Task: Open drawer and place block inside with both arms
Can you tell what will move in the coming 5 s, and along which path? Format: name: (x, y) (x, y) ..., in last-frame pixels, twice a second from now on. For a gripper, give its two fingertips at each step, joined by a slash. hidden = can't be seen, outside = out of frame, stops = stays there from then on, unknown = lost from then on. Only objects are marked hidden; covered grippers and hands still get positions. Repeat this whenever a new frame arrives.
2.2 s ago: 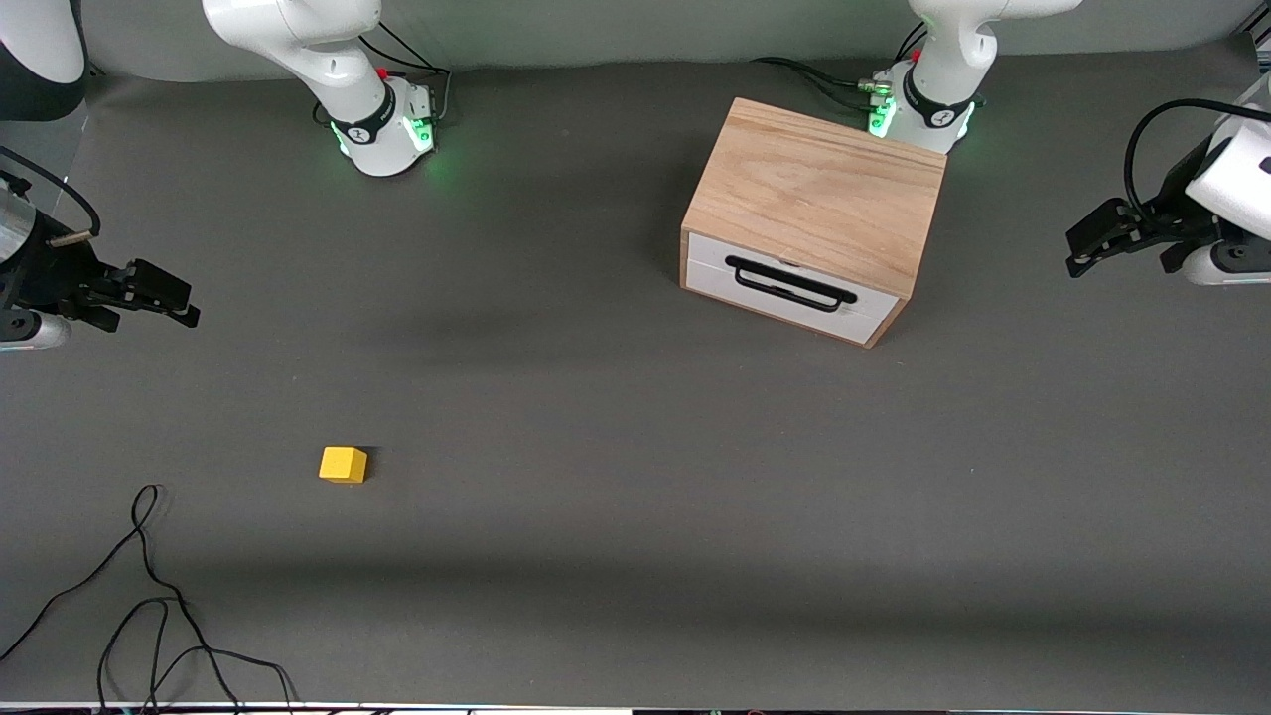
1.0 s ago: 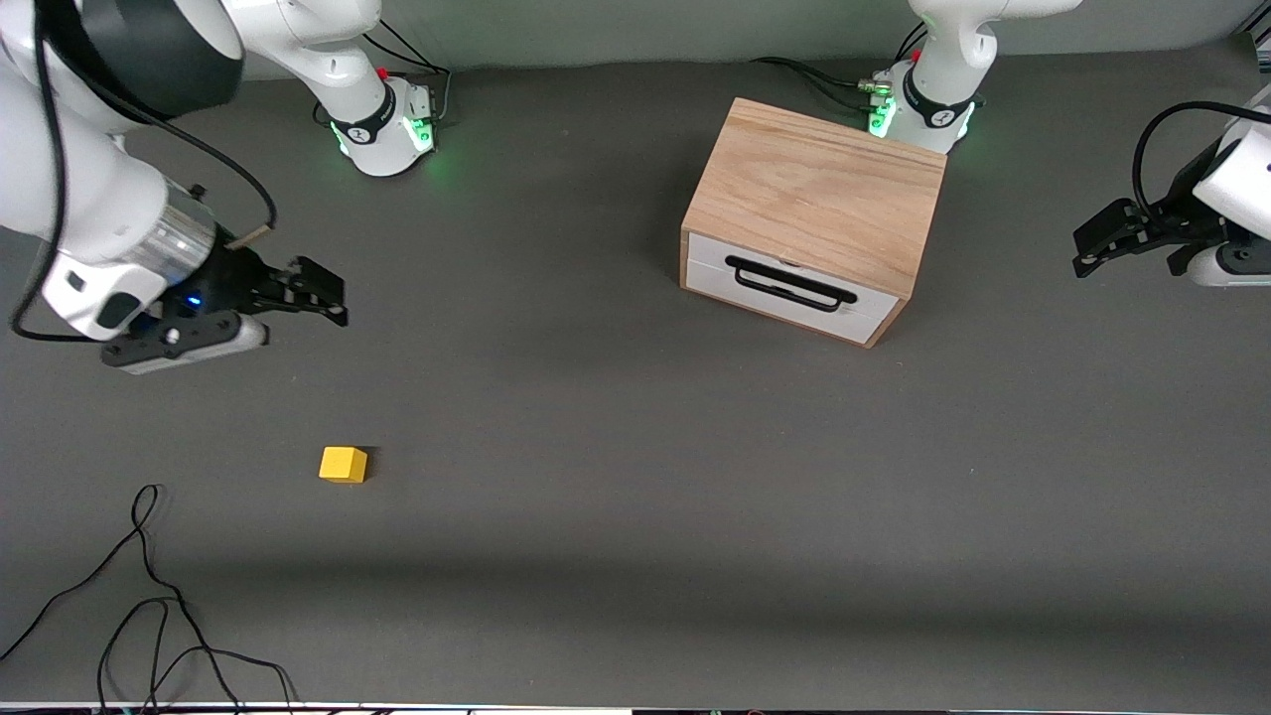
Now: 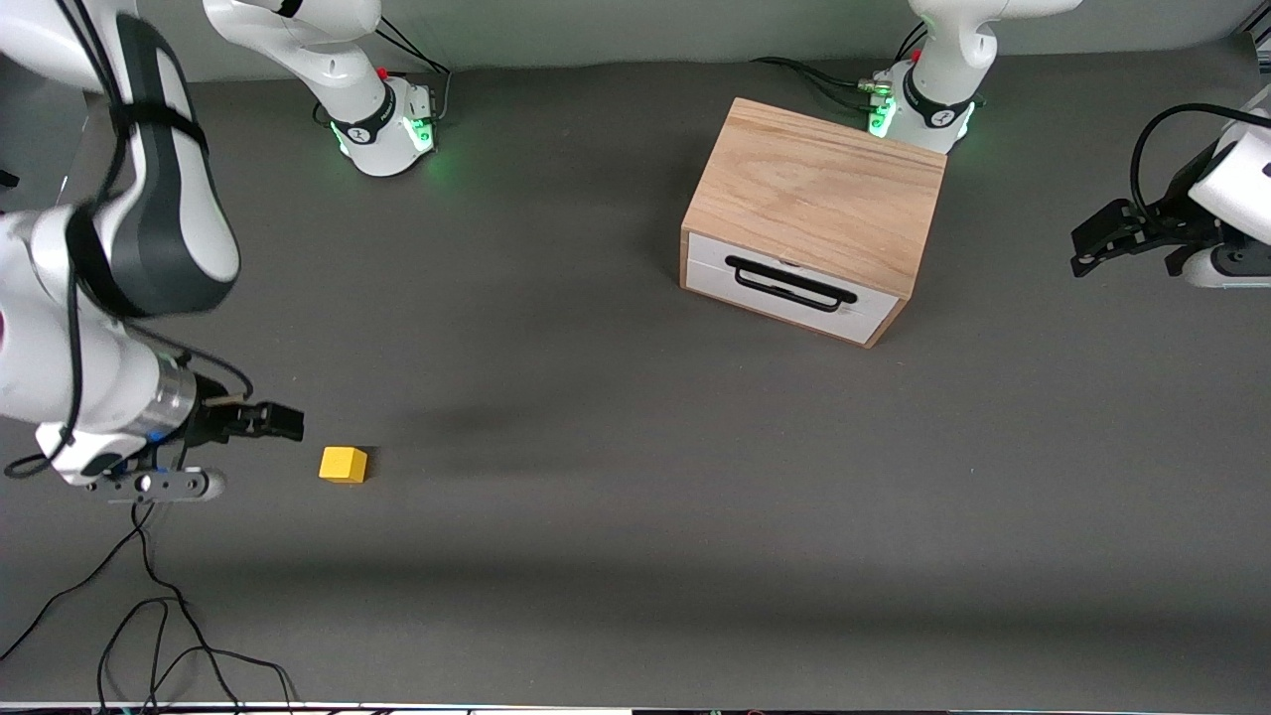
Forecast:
robot's left gripper: (1079, 269)/(1167, 267) (1042, 267)/(1125, 268) (913, 293)/(982, 268) (836, 326)/(884, 280) (777, 347)/(813, 299) (777, 345)/(810, 297) (774, 333)/(806, 287) (774, 335)/(802, 286) (774, 341)/(801, 291) (771, 350)/(796, 301) (766, 362)/(793, 313)
robot's right gripper: (230, 435)/(298, 434) (273, 454)/(330, 456) (306, 455)/(358, 459) (316, 457)/(365, 461) (325, 459)/(374, 463) (323, 463)/(372, 467) (329, 462)/(373, 466) (330, 463)/(372, 467) stops

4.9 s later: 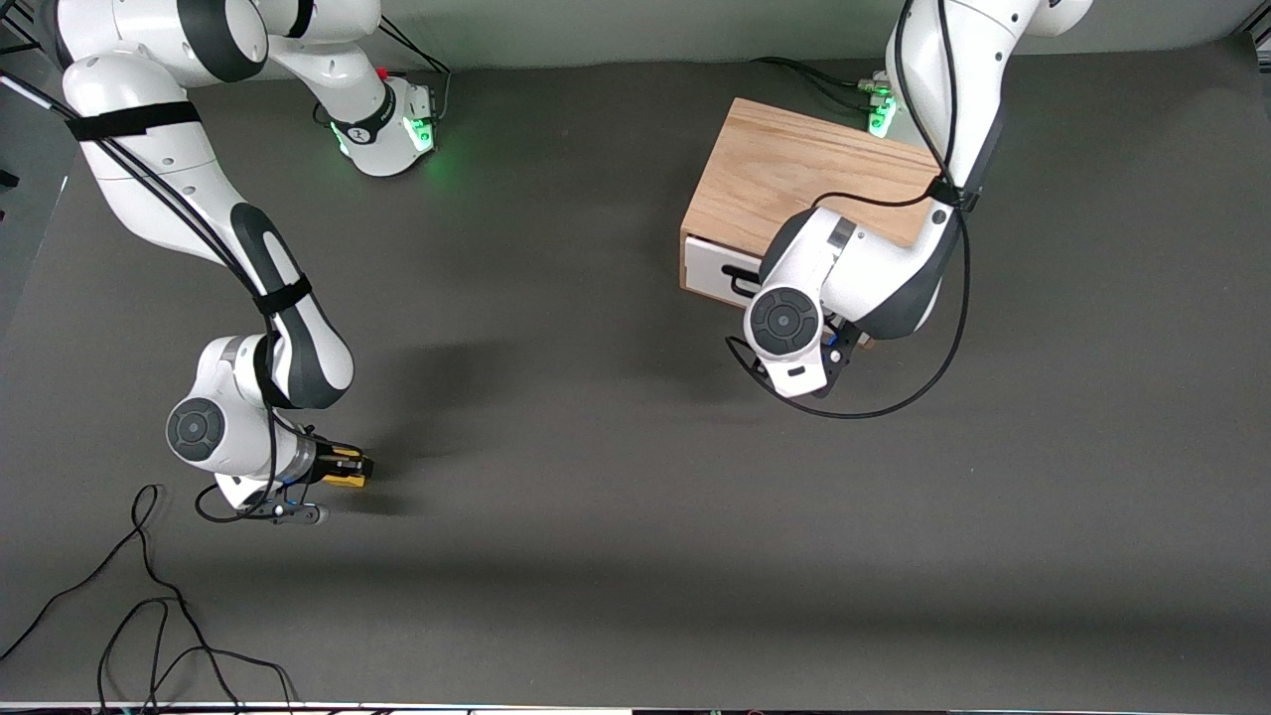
yellow block: (344, 469) (343, 469) (322, 466) (333, 451) (440, 398) (496, 369) hidden hidden hidden hidden hidden
white-fronted drawer with black handle: (788, 288) (780, 306) (777, 312) stops
robot's left gripper: (768, 357)/(794, 308) (772, 403)/(804, 355) (765, 417)/(798, 370) (761, 432)/(796, 383) (815, 369)/(863, 319) (940, 269)/(1021, 244) (1064, 272)/(1153, 256) (1097, 283)/(1189, 276) (1091, 287)/(1183, 281) (1074, 263)/(1163, 258) (1086, 245)/(1177, 241)
robot's right gripper: (336, 470)/(365, 472) (336, 470)/(365, 472) (334, 473)/(362, 475) (282, 462)/(317, 463) (383, 417)/(422, 421) (579, 310)/(620, 318) (697, 264)/(733, 273) (699, 279)/(732, 290) (713, 291)/(745, 302) (717, 295)/(748, 305) (712, 294)/(760, 309)

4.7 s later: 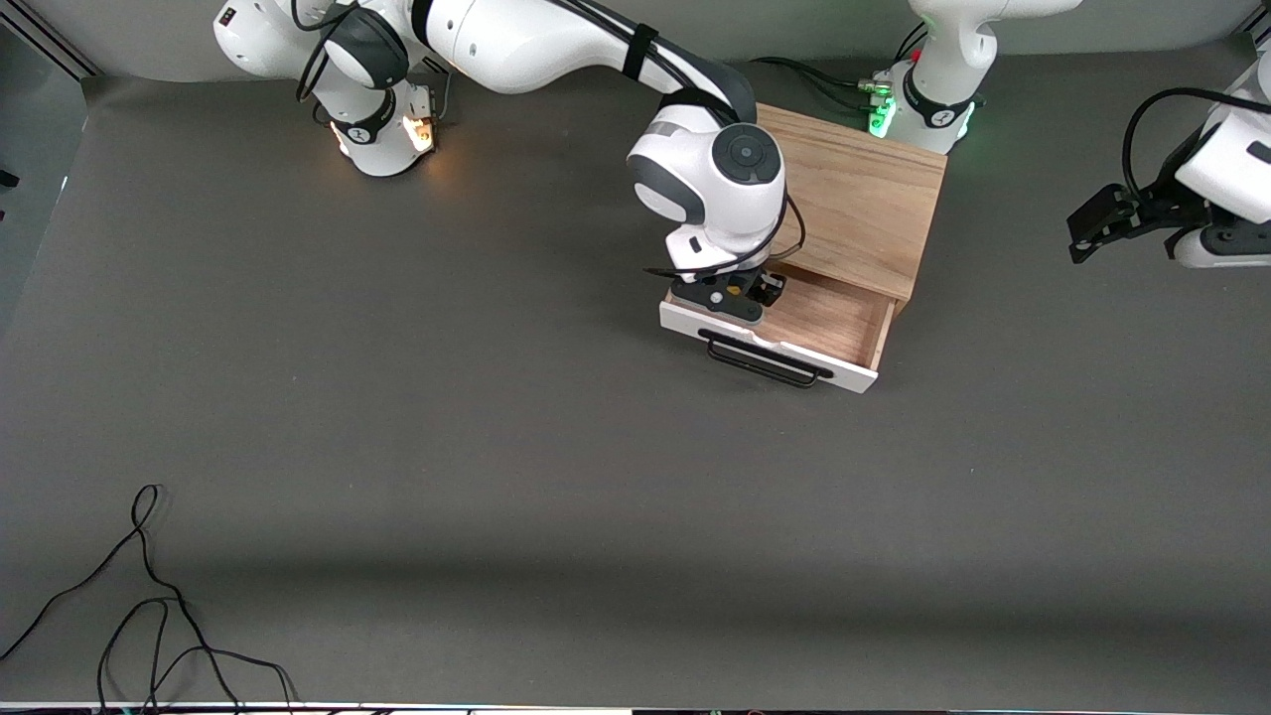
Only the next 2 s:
robot's right gripper: (717, 296)/(748, 306) (713, 290)/(767, 307) (679, 274)/(742, 294) (453, 334)/(519, 354) (207, 340)/(270, 353)

